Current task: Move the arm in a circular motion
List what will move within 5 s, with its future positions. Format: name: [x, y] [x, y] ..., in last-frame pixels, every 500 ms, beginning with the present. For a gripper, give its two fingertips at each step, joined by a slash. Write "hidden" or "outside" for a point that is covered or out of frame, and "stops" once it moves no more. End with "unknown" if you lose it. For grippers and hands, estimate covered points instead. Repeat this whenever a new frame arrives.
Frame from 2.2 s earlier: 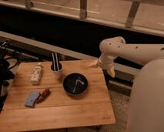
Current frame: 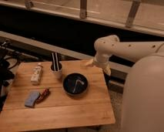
robot's right gripper: [86, 68]/[107, 74] [80, 66]/[100, 71] [73, 64]/[94, 68] [67, 63]/[87, 66] [60, 64]/[81, 65] [55, 72]/[77, 71] [57, 72]/[79, 72] [58, 73]/[81, 73] [62, 71]/[85, 70] [62, 69]/[85, 68] [61, 69]/[83, 68]

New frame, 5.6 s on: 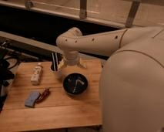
robot's right gripper: [61, 71]/[84, 69] [69, 69]/[82, 68] [88, 66]/[91, 66] [90, 64]/[91, 64] [80, 64]/[81, 64] [73, 67]/[74, 67] [70, 70]/[81, 70] [71, 67]/[94, 69] [81, 61]/[103, 65] [73, 60]/[95, 62] [71, 59]/[93, 60]

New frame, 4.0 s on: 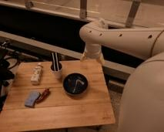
robot's right gripper: [81, 61]/[103, 65] [73, 60]/[95, 62] [71, 59]/[93, 60] [68, 61]/[90, 61] [66, 66]/[88, 65] [66, 67]/[88, 66] [68, 67]/[90, 67] [68, 67]/[91, 66] [66, 67]/[88, 65] [69, 67]/[91, 66] [67, 67]/[88, 65]

